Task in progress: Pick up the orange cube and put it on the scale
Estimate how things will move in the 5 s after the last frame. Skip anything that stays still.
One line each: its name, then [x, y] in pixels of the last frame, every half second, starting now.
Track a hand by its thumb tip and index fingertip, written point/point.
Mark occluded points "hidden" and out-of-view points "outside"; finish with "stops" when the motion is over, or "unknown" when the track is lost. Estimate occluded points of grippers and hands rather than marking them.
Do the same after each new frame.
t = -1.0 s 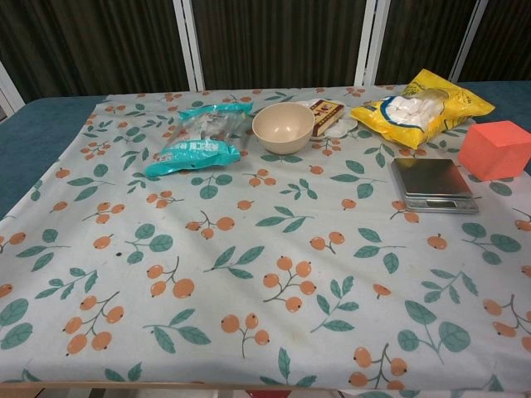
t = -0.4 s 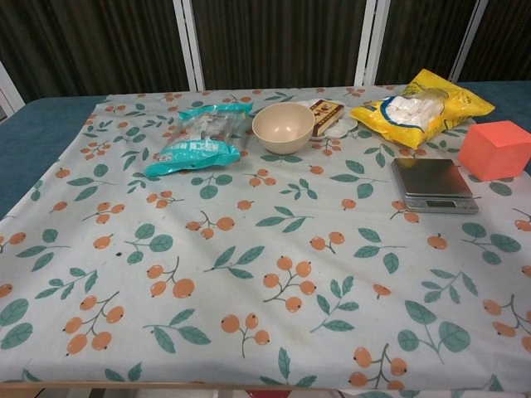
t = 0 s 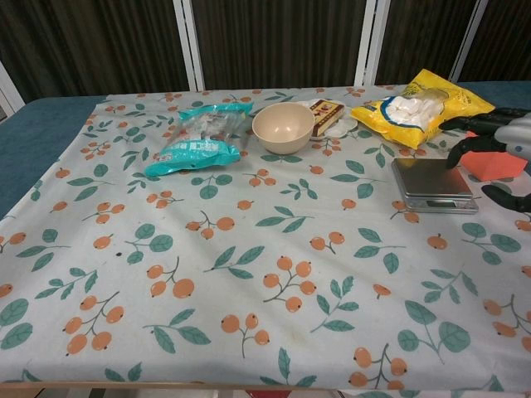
orange cube: [495, 150] [495, 150] [495, 150] [495, 150] [495, 150] [495, 150] [495, 150] [495, 150] [495, 150] [493, 145] [465, 124]
five-fingered robot hand: [483, 188]/[449, 167] [459, 201]/[436, 187] [437, 208]/[417, 196] [436, 210]/[416, 198] [433, 214]/[413, 203] [438, 215]/[414, 198] [489, 175]/[459, 111] [524, 158]/[496, 92] [511, 174]/[483, 114] [497, 161]/[485, 115] [472, 143]/[455, 92]

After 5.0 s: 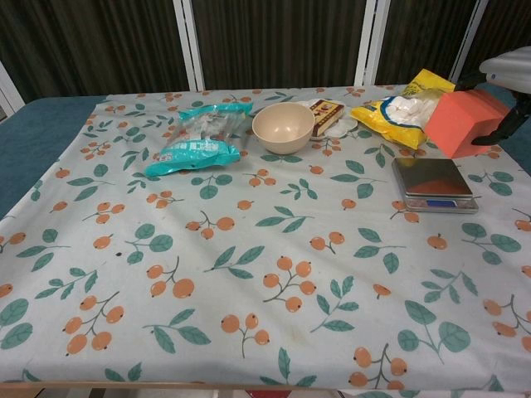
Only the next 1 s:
orange cube: [465, 124] [437, 145] [437, 154]
five-fingered robot hand: [472, 143]/[455, 92] [446, 163]/[424, 115] [460, 173]/[421, 109]

